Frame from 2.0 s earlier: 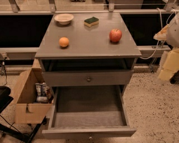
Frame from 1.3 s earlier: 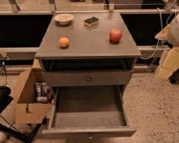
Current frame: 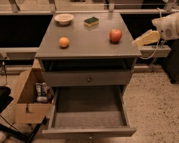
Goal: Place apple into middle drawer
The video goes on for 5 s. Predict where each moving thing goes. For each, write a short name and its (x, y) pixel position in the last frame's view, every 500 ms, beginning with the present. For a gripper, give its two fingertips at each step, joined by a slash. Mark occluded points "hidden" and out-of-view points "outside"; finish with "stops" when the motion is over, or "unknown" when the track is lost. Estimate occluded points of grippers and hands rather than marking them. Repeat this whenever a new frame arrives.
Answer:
red apple: (116, 36) (116, 36) (116, 36) (116, 36) (116, 36) (110, 36) (108, 36) (108, 35) (108, 35) (108, 35) (106, 32)
robot gripper with yellow fingers: (133, 44)/(152, 21) (130, 40)/(151, 19) (122, 36)/(143, 19) (113, 34)/(132, 21) (103, 36)/(121, 25) (101, 40)/(113, 30) (101, 41)/(107, 33) (101, 41)/(106, 33) (101, 41)/(106, 33) (101, 41)/(106, 33) (100, 37)/(104, 29)

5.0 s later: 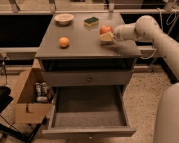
red apple: (106, 32) (107, 20) (108, 16) (110, 17) (111, 17) (119, 30) (125, 52) (116, 77) (106, 82) (96, 87) (84, 96)
robot gripper with yellow fingers: (100, 37)/(104, 29) (100, 28)/(105, 17) (101, 25)/(106, 13) (103, 26)/(108, 13) (104, 26)/(110, 14) (111, 41)/(117, 27) (117, 62)/(123, 48) (110, 85)/(114, 73) (100, 90)/(104, 78) (90, 96)/(94, 84) (79, 104)/(82, 93)

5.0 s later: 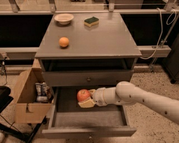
red apple: (84, 96) (80, 99) (78, 100) (78, 100) (77, 104) (77, 108) (76, 109) (76, 109) (77, 110) stops
robot gripper with yellow fingers: (79, 104)/(82, 93) (74, 107)/(77, 97) (74, 107)/(76, 97) (74, 106)/(76, 97) (74, 111)/(76, 102) (74, 115)/(75, 106) (74, 115)/(74, 106) (73, 117)/(75, 105) (74, 122)/(79, 101) (75, 122)/(80, 101) (81, 122)/(83, 99)

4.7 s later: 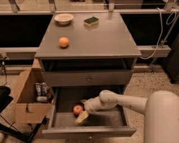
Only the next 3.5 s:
robot gripper with yellow fingers: (76, 123)/(81, 101) (83, 121)/(83, 99) (89, 118)/(88, 95) (93, 114)/(93, 92) (101, 109)/(97, 87) (113, 103)/(103, 81) (130, 96)/(120, 71) (140, 92)/(133, 63)

